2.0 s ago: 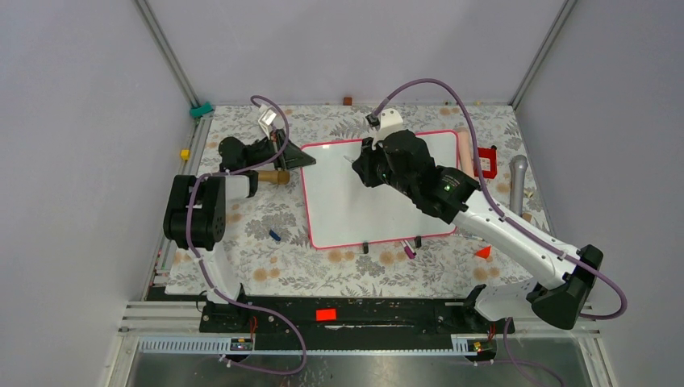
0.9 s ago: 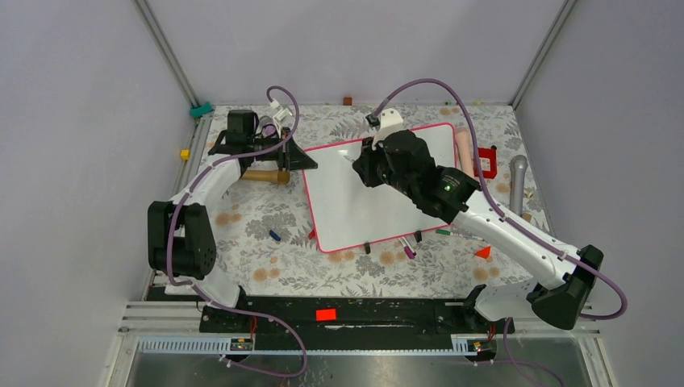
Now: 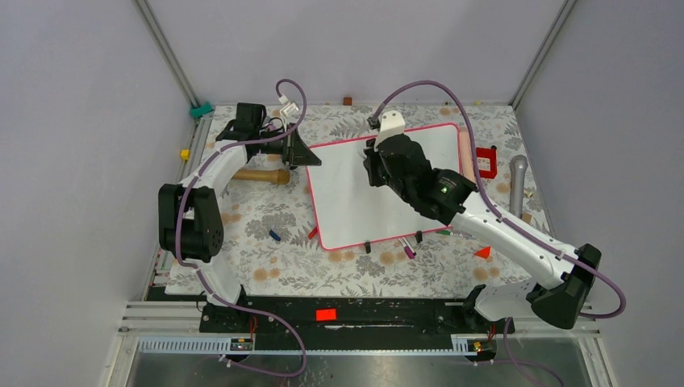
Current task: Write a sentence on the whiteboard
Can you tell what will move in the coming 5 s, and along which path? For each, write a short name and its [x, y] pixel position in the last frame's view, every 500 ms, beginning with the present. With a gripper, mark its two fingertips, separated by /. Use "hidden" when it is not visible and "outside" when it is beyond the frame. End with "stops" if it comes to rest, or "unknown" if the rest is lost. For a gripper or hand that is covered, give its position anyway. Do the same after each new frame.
blue-ink marker: [369, 159] hidden hidden hidden hidden hidden hidden hidden hidden [426, 150] [426, 151]
robot's right gripper: [367, 161]/[369, 160] [450, 118]/[452, 119] [436, 100]/[437, 101] [429, 114]/[431, 115] [442, 117]/[444, 118] [444, 119]/[446, 120] [450, 122]/[451, 123] [467, 112]/[469, 113] [484, 104]/[486, 105] [432, 134]/[434, 134] [425, 151]/[427, 151]

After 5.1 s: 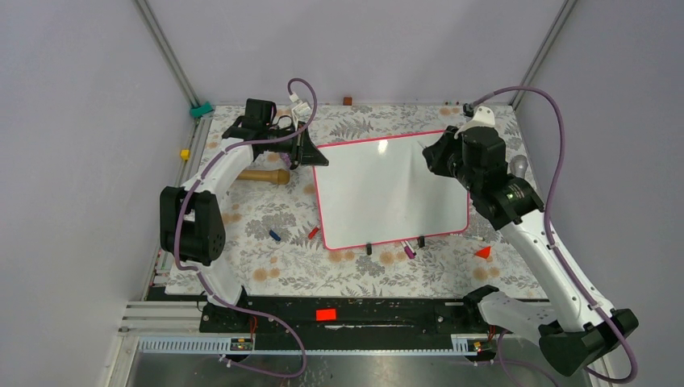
blue-ink marker: [426, 152] [421, 154] [408, 157] [396, 158] [389, 156] [382, 161] [369, 160] [350, 153] [338, 152] [334, 150] [331, 151]
robot's right gripper: [426, 151]/[428, 151] [419, 152]/[421, 153] [411, 158]/[413, 158] [389, 157]/[391, 157] [386, 156]/[389, 155] [381, 161]/[383, 160] [365, 163]/[368, 162] [353, 162]/[355, 161] [343, 163]/[345, 162] [339, 157]/[341, 156] [339, 158]/[341, 157]

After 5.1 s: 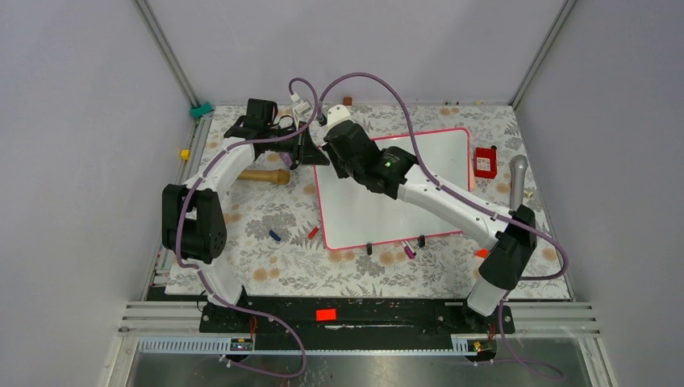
blue-ink marker: [330, 151] [331, 154] [335, 161] [335, 155] [335, 150] [336, 152] [338, 153] [340, 150] [343, 147] [352, 147] [357, 153]
robot's right gripper: [339, 159]/[341, 158] [339, 160]/[341, 159] [343, 175]/[345, 174] [340, 166]/[342, 164] [340, 157]/[342, 156] [340, 158]/[343, 157] [350, 170]/[352, 169] [353, 174]/[355, 173] [351, 157]/[353, 156] [355, 157]/[357, 156] [365, 164]/[367, 163]

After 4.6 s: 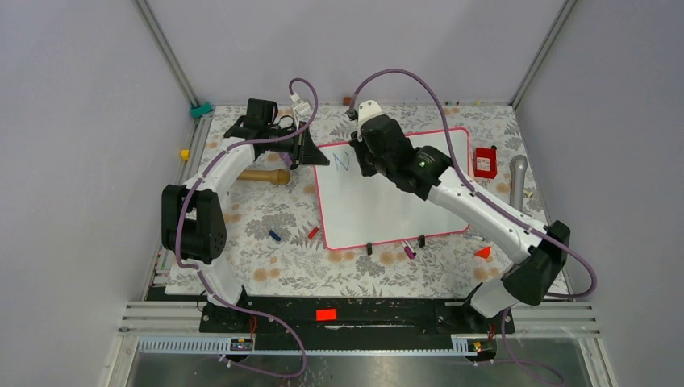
robot's right gripper: [360, 157]/[362, 156] [364, 165]/[366, 164] [359, 169]/[361, 167] [361, 166]/[363, 165] [363, 163]/[365, 162] [360, 161]/[362, 160] [358, 166]/[360, 165] [366, 169]/[368, 168] [374, 161]/[376, 160] stops

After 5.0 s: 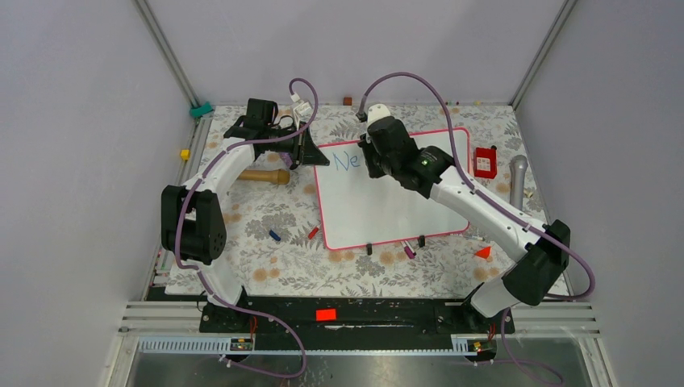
blue-ink marker: [364, 149] [368, 153] [369, 148] [371, 151] [373, 149] [381, 144] [399, 144] [398, 140] [398, 138] [400, 140] [399, 144]
robot's right gripper: [369, 161]/[371, 160] [374, 169]/[376, 168] [372, 159]/[374, 158] [375, 165]/[377, 164] [377, 166]/[379, 165] [377, 156]/[379, 156] [396, 152]/[398, 151] [396, 151]/[399, 151] [397, 150]/[399, 149] [399, 150]/[402, 150] [397, 156]/[399, 156]

